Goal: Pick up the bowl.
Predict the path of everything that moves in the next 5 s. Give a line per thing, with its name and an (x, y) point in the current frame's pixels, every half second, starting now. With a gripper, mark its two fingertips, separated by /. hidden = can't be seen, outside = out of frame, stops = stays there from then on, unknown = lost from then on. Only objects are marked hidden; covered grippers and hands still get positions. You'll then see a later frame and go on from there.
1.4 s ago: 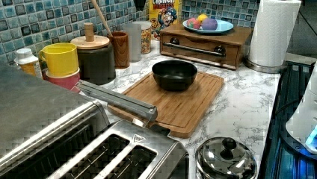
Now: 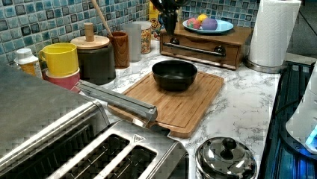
black bowl: (174, 75) (174, 75) (174, 75) (174, 75) (174, 75) (175, 75) (175, 75) (173, 73) (171, 70) (162, 61) (146, 42)
robot gripper: (168, 36)/(173, 34) (185, 46)/(196, 43) (193, 56)/(206, 53) (190, 56)/(203, 54) (188, 59)/(200, 57) (190, 64)/(198, 62) (192, 69)/(197, 68) (191, 69)/(194, 68) (189, 66)/(192, 65) (181, 55)/(184, 54) (166, 35)/(169, 34)

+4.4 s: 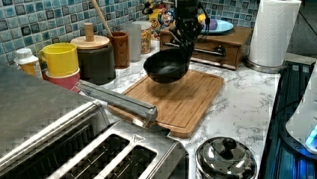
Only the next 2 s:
black bowl: (166, 66) (148, 44) (141, 37) (135, 30) (131, 26)
robot gripper: (185, 60)/(188, 59) (167, 37)/(170, 36) (161, 29)/(164, 28) (155, 21)/(159, 20) (152, 16)/(155, 15)

